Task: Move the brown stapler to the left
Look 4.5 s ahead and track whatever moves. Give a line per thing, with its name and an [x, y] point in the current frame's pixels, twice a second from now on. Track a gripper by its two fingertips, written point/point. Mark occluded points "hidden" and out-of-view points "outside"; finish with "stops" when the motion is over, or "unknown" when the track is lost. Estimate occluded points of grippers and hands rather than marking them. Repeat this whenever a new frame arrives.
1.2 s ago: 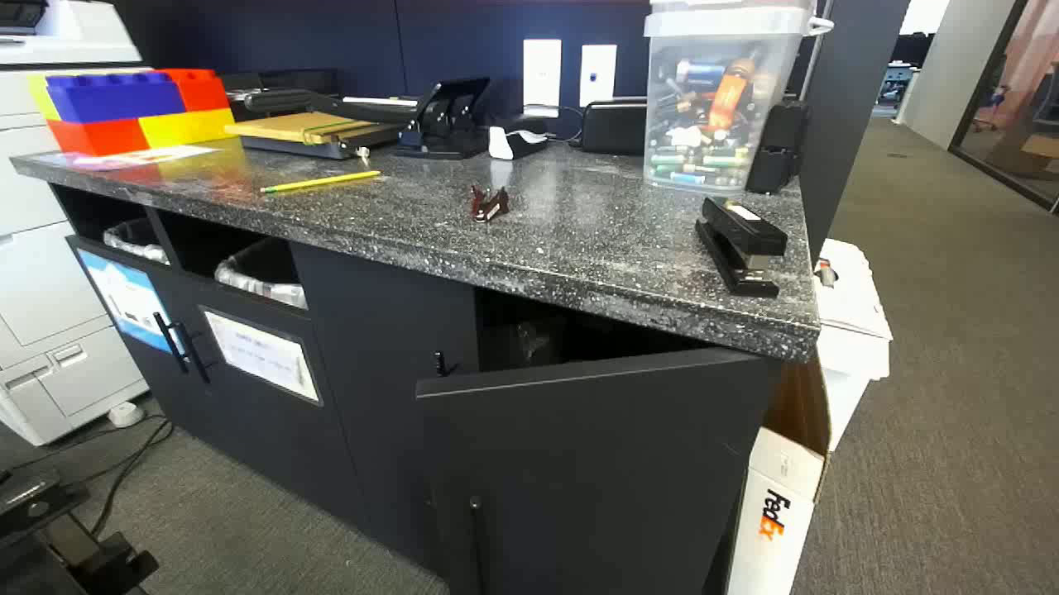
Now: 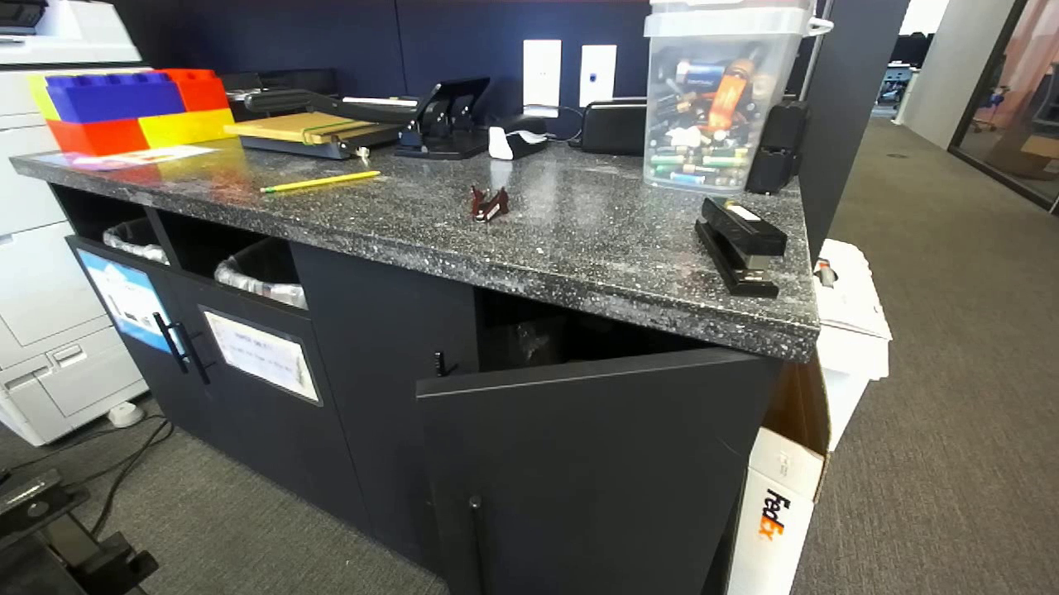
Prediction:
brown staple remover: [490, 203] [490, 203] [490, 203] [490, 203] [490, 203] [484, 205] [437, 194] [381, 182] [354, 187] [353, 194]
gripper: outside outside [451, 86]/[388, 86] [496, 181]/[443, 175] [513, 223]/[470, 216] [503, 223]/[485, 221] [460, 209]/[442, 207] [396, 200]/[382, 195] [372, 202]/[362, 195] [370, 209]/[360, 201]

